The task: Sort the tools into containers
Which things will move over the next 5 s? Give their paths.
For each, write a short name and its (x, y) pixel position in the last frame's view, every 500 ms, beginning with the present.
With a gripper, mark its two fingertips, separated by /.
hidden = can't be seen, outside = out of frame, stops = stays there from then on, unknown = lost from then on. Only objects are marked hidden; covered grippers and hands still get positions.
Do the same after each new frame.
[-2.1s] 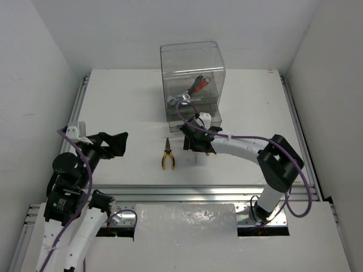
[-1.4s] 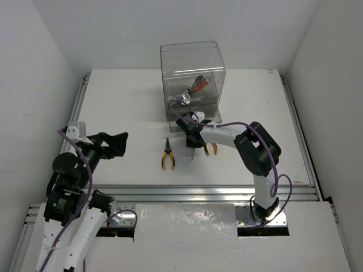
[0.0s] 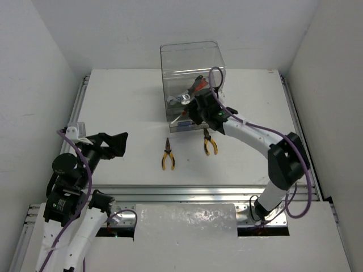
blue-handled screwdriver: (188, 111) (187, 117) (189, 118) (191, 119) (190, 108) (190, 102) (189, 101) stops
clear plastic drawer cabinet: (192, 81) (192, 81) (192, 81) (192, 81) (192, 78) (191, 76) stops
smoky plastic drawer: (194, 120) (194, 120) (194, 120) (194, 119) (193, 107) (194, 102) (193, 100) stops
robot's right gripper: (183, 108)/(189, 114) (201, 133)/(206, 137) (188, 125)/(192, 127) (193, 129)/(193, 129) (192, 115)/(192, 115) (190, 110)/(191, 110) (187, 104)/(187, 104) (192, 112)/(196, 116) (194, 107)/(196, 111) (194, 104)/(195, 107) (193, 104)/(193, 105)

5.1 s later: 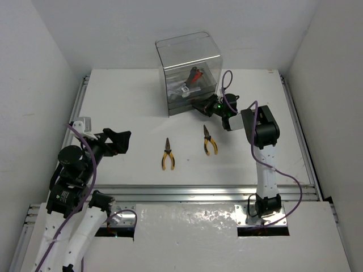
yellow-handled pliers: (210, 142) (210, 142) (210, 142) (210, 142) (210, 142) (211, 151) (210, 149) (206, 132) (201, 114) (194, 111) (194, 116)
smoky plastic drawer: (191, 104) (193, 109) (195, 114) stops
robot's right gripper: (193, 104)/(193, 105) (197, 111)/(197, 111) (199, 116)/(202, 122) (197, 125)/(208, 126) (203, 139)/(212, 137) (204, 140)/(208, 139) (205, 142)/(210, 141) (203, 130)/(207, 129) (208, 101)/(211, 103) (196, 98)/(202, 105) (167, 100)/(184, 103)

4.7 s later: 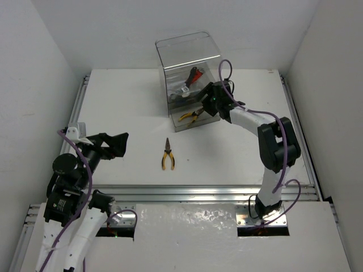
yellow-handled pliers: (193, 116) (195, 116) (195, 116) (195, 116) (195, 116) (194, 116) (194, 117) (193, 117) (193, 117) (192, 113) (189, 103)
yellow-handled pliers: (168, 155) (168, 155) (168, 155) (168, 155) (171, 157) (180, 153) (191, 119) (193, 115) (193, 116) (192, 112) (189, 103)
smoky plastic drawer: (195, 116) (196, 116) (196, 116) (196, 116) (196, 116) (196, 116) (196, 116) (196, 116) (196, 115) (194, 112) (190, 103)
robot's right gripper: (194, 98)/(203, 107) (156, 120)/(175, 118) (162, 145)/(172, 142) (164, 147)/(174, 144) (168, 146)/(168, 146) (177, 143)/(179, 143) (202, 106)/(203, 108) (199, 99)/(207, 110) (206, 130)/(206, 130) (195, 119)/(195, 119) (183, 108)/(183, 108)

